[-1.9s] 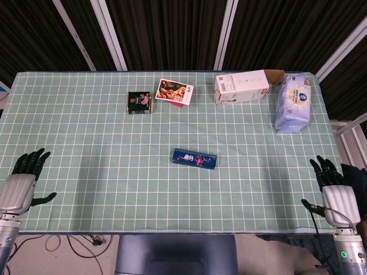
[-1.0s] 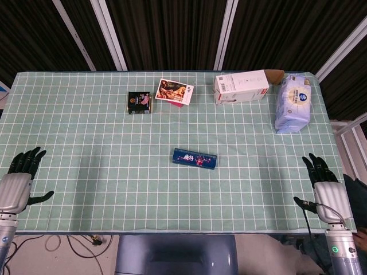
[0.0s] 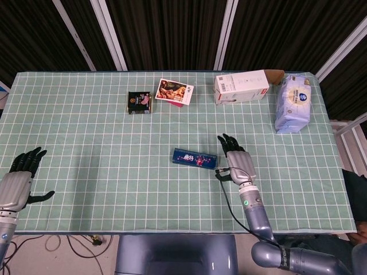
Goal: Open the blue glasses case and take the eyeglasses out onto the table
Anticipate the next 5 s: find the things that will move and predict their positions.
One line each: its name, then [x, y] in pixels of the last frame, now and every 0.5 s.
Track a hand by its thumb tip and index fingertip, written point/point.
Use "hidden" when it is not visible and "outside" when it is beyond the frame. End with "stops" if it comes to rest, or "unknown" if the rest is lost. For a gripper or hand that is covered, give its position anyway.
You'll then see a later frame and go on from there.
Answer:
right hand: [216, 175]/[218, 136] [209, 170]/[211, 135] [209, 168]/[211, 132] [201, 167]/[202, 136] [191, 168]/[189, 139] [190, 167]/[184, 140] [188, 167]/[183, 142] [185, 168]/[179, 147] stops

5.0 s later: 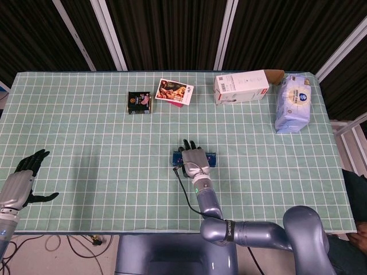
blue glasses case: [194, 159] [194, 159] [195, 159] [194, 154] [193, 151] [193, 151] [193, 151] [188, 157] [185, 167] [200, 176] [208, 176]
wire-frame eyeglasses: hidden hidden hidden [194, 160] [194, 160] [194, 160] [194, 160] [193, 164] [195, 170] [209, 171] [214, 168]
right hand: [185, 168]/[179, 148] [185, 167]/[179, 148] [186, 163]/[182, 146] [184, 154]/[179, 132] [185, 156]/[179, 131] [196, 172]/[191, 148] [193, 177]/[187, 157] [191, 185]/[184, 170] [198, 190]/[194, 179] [221, 190]/[218, 178] [231, 185]/[229, 175]

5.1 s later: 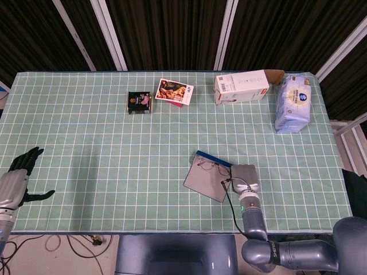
blue glasses case: [210, 176] [216, 176] stops
right hand: [233, 184]/[231, 174] [236, 179]/[235, 167] [235, 175]/[233, 164] [228, 172]/[227, 156] [226, 166]/[225, 151] [224, 163]/[223, 150] [222, 161]/[222, 150] [222, 161]/[221, 152] stops

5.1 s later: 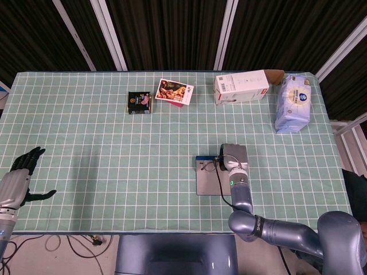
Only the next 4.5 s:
blue glasses case: [217, 175] [216, 173] [211, 171] [207, 166] [205, 161] [204, 161] [205, 162] [203, 155] [201, 145] [201, 141]
wire-frame eyeglasses: [218, 166] [216, 163] [211, 161] [206, 156] [205, 152] [206, 156] [211, 176] [214, 186] stops
right hand: [221, 162]/[221, 155] [220, 159]/[219, 153] [214, 157]/[213, 150] [211, 154]/[210, 145] [211, 148]/[210, 141] [210, 148]/[209, 141] [209, 149]/[209, 142] [209, 143]/[208, 136] [205, 138]/[212, 115] [212, 146]/[222, 110]

